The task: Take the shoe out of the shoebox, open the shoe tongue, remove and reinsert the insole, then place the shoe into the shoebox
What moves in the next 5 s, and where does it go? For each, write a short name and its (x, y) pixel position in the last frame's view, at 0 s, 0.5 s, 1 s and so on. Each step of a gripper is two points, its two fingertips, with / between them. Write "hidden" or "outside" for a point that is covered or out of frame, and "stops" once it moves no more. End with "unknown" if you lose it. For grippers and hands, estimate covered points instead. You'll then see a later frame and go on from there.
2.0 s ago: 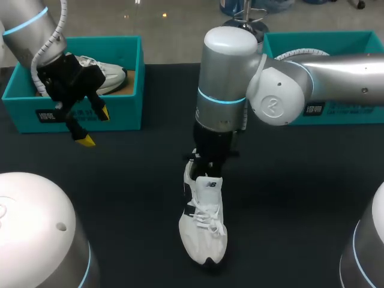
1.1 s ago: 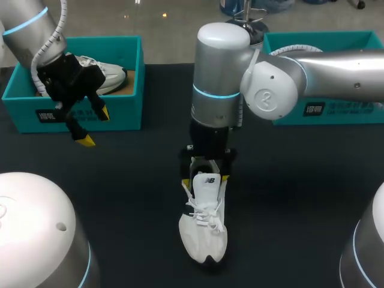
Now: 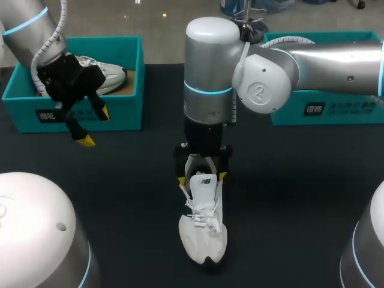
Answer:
robot's right gripper: (184, 185)/(216, 181) (189, 176)/(222, 172) (194, 176)/(229, 172) (197, 194)/(221, 192) (211, 200)/(212, 200) (207, 192)/(207, 192) (206, 171)/(206, 171) (196, 175)/(210, 162) (192, 179)/(207, 152) (200, 167)/(200, 138) (206, 166)/(195, 139)

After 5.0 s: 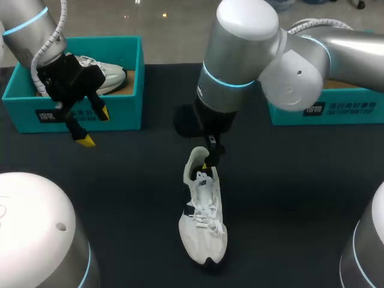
white sneaker: (203, 208) (203, 208) (203, 208) (203, 208) (203, 208) (203, 208) (209, 203) (224, 191) (234, 174) (236, 151) (237, 150)
robot's right gripper: (206, 166)/(195, 139) (200, 160)/(199, 132) (191, 162)/(189, 134) (197, 160)/(196, 133) (200, 165)/(199, 139) (202, 168)/(201, 144) (204, 158)/(203, 152) (203, 152)/(203, 149) (217, 111)/(217, 108) (215, 92)/(215, 89) (214, 92)/(214, 90)

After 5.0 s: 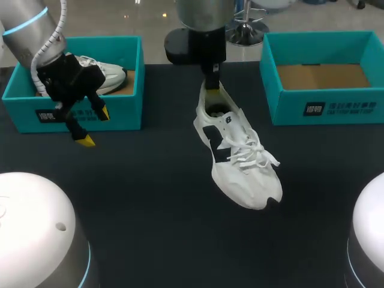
white sneaker: (237, 150) (282, 106) (317, 83) (326, 78) (325, 77) (347, 65) (359, 64) (355, 63) (335, 59) (332, 57) (328, 54)
robot's right gripper: (214, 92)/(214, 90) (258, 53)/(258, 51) (302, 35)/(302, 33) (311, 31)/(311, 29) (314, 31)/(315, 29) (342, 22)/(343, 21) (355, 24)/(356, 23) (355, 24)/(356, 22) (355, 20)/(356, 19) (364, 23)/(366, 23) (364, 26)/(367, 25)

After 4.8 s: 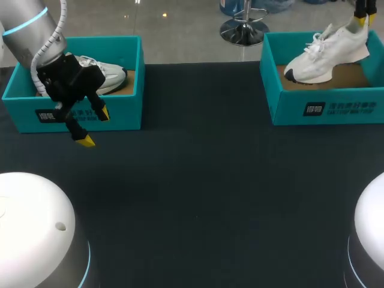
white sneaker: (329, 55) (327, 52) (327, 54) (329, 59) (334, 60) (335, 59) (334, 63) (334, 66) (333, 73) (333, 82) (333, 88)
robot's right gripper: (364, 26)/(367, 26) (365, 27)/(368, 26) (369, 32)/(372, 32) (377, 45)/(379, 44) outside outside (383, 51)/outside (383, 56)/outside (381, 65)/(383, 65) (379, 75)/(382, 76) (376, 84)/(378, 84)

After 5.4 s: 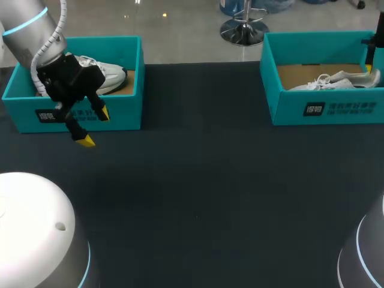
robot's left gripper: (104, 122)/(91, 145) (104, 122)/(91, 145) (104, 122)/(91, 145) (104, 122)/(91, 144) (80, 83)/(69, 109) (66, 70)/(53, 96) (57, 72)/(36, 92) (58, 71)/(37, 90) (49, 69)/(21, 82) (42, 68)/(11, 72) (39, 67)/(10, 65)
robot's right gripper: (371, 73)/outside (360, 56)/outside (348, 56)/(380, 57) stops

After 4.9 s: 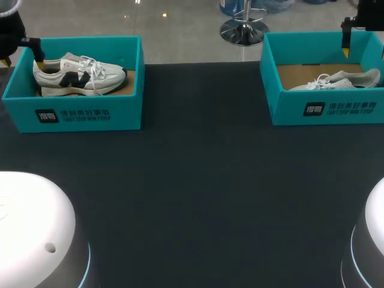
white sneaker: (79, 77) (79, 77) (79, 77) (79, 77) (78, 76) (80, 76) (82, 77) (85, 77) (83, 74) (71, 49) (57, 20)
robot's left gripper: (39, 67)/(10, 65) (39, 66)/(11, 64) (45, 58)/(18, 57) (49, 58)/(22, 58) (51, 63)/(25, 63) (55, 66)/(29, 64) (53, 68)/(36, 66) (44, 67)/(41, 67) (42, 65)/(39, 64) (27, 40)/(24, 40) (7, 5)/(3, 5)

